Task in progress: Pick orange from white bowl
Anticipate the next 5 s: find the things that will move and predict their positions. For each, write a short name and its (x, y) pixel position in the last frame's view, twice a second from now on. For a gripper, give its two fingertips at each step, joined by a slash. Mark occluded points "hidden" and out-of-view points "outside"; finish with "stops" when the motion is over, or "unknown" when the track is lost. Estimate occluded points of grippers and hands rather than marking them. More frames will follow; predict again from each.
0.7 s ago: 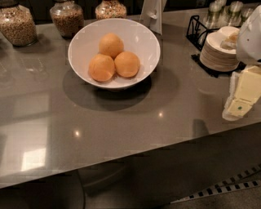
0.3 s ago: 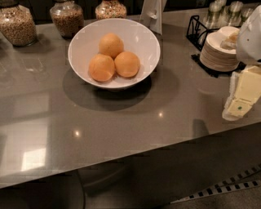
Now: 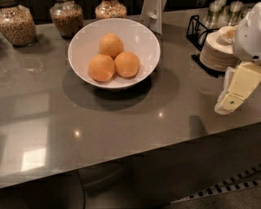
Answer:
robot gripper: (220, 111)/(219, 40) (191, 90)/(197, 28) (166, 78)/(175, 21) (143, 70)/(153, 18) (132, 69)/(143, 22) (128, 70)/(137, 29) (124, 72)/(132, 37) (121, 77)/(130, 43) (122, 78)/(129, 44) (122, 79)/(129, 45) (123, 78)/(129, 49)

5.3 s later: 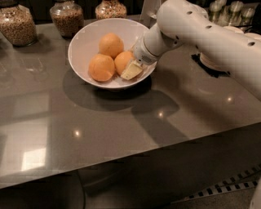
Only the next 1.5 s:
orange: (127, 64) (127, 64) (126, 59) (124, 54)
robot gripper: (124, 77)/(129, 52) (124, 77)/(130, 53) (123, 73)/(129, 47) (121, 69)/(127, 41)

